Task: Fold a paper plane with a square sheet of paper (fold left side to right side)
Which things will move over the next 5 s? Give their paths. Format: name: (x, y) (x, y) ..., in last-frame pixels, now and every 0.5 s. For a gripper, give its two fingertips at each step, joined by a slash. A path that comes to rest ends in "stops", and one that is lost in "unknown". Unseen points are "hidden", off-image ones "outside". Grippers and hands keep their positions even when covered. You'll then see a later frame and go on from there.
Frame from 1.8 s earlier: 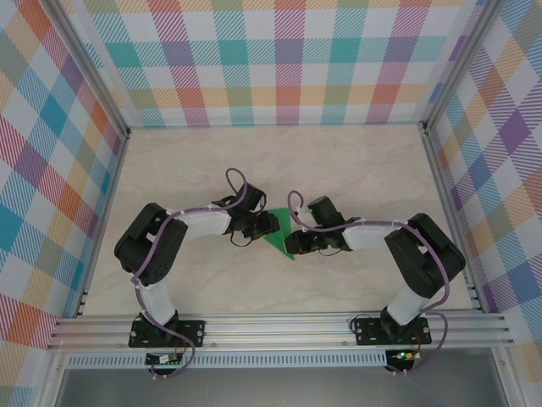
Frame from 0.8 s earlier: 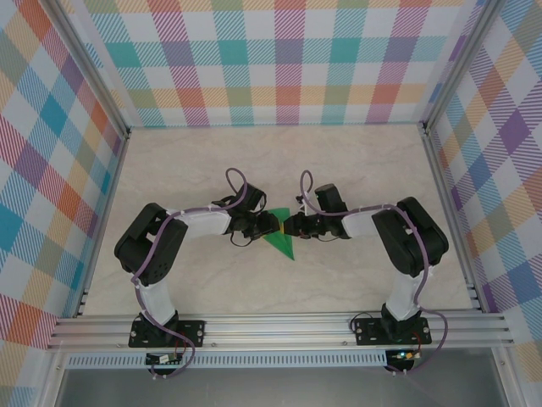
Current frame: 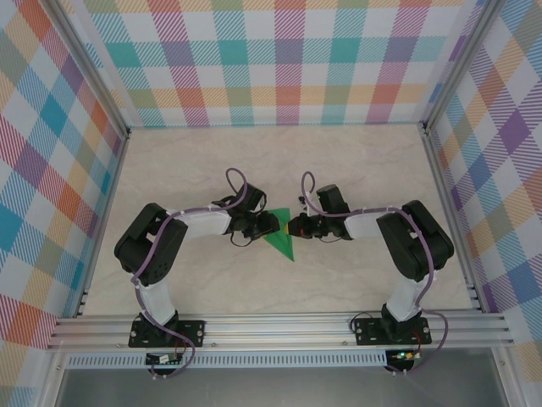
robot's right gripper: (286, 231)/(286, 231) (289, 235)/(289, 235) (288, 231)/(291, 231) (284, 243)/(292, 241) (282, 247)/(290, 245) (283, 246)/(287, 245) (283, 246)/(285, 246) (283, 245)/(285, 245) (281, 245)/(285, 244) (287, 237)/(294, 236) (280, 243)/(287, 241)

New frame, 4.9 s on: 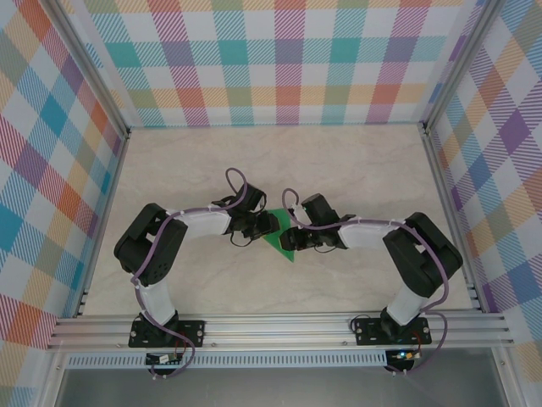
robot's right gripper: (281, 243)/(288, 242) (281, 244)/(282, 244) (281, 241)/(282, 241) (281, 241)/(282, 241) (282, 242)/(283, 242) (281, 243)/(283, 243) (280, 243)/(283, 243) (283, 237)/(289, 237) (287, 225)/(291, 227) (283, 226)/(287, 227) (281, 227)/(283, 228)

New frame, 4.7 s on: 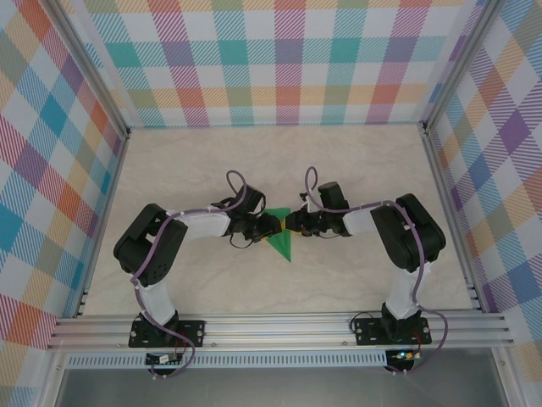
robot's left gripper: (271, 235)/(280, 231) (271, 235)/(279, 232) (271, 235)/(279, 231) (271, 235)/(279, 231) (271, 235)/(279, 231) (269, 227)/(279, 224) (280, 224)/(286, 222) (281, 224)/(287, 222) (278, 225)/(284, 223) (275, 228)/(281, 226) (274, 222)/(281, 220)

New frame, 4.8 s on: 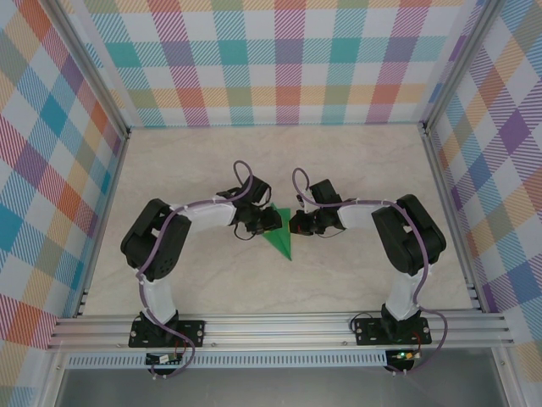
robot's right gripper: (289, 231)/(289, 231) (289, 230)/(289, 230) (289, 231)/(289, 231) (288, 229)/(294, 230) (284, 234)/(288, 234) (280, 249)/(283, 250) (281, 252)/(285, 252) (281, 253)/(285, 254) (282, 254)/(286, 254) (287, 259)/(289, 259) (296, 270)/(299, 270)

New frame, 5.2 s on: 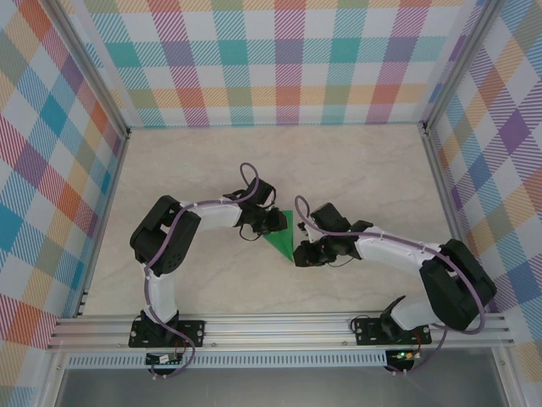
robot's left gripper: (279, 229)/(284, 227) (280, 229)/(284, 227) (277, 227)/(282, 225) (276, 219)/(281, 217) (255, 196)/(260, 193) (266, 217)/(271, 216) (279, 234)/(283, 232) (284, 237)/(288, 236) (285, 239)/(288, 238) (285, 236)/(288, 235) (279, 205)/(283, 203)
robot's right gripper: (294, 263)/(298, 263) (285, 253)/(287, 253) stops

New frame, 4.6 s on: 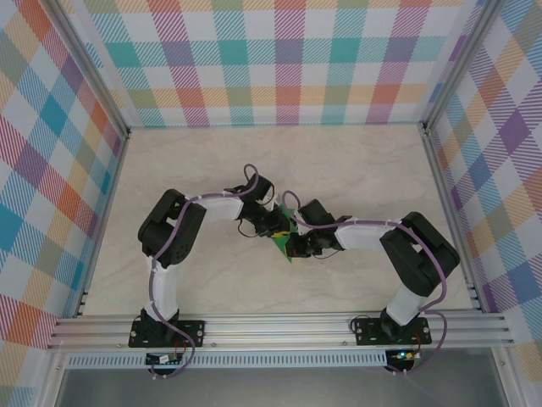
green folded paper: (284, 231) (284, 231) (285, 231) (285, 231) (285, 231) (279, 214) (269, 186) (265, 181) (265, 183) (272, 194) (278, 205)
robot's left gripper: (285, 233)/(288, 231) (278, 199)/(283, 197) (254, 190)/(261, 187) (273, 225)/(281, 222) (283, 220)/(289, 217) (285, 208)/(285, 208) (256, 165)/(256, 165) (252, 162)/(252, 162) (258, 163)/(258, 163) (238, 174)/(254, 168) (173, 182)/(197, 170)
robot's right gripper: (288, 255)/(288, 255) (288, 255)/(288, 255) (293, 233)/(310, 230) (308, 241)/(328, 239) (311, 241)/(331, 239) (312, 232)/(332, 235) (309, 216)/(315, 217) (274, 217)/(275, 212) (270, 209)/(270, 206) (277, 209)/(278, 209) (295, 229)/(298, 226)

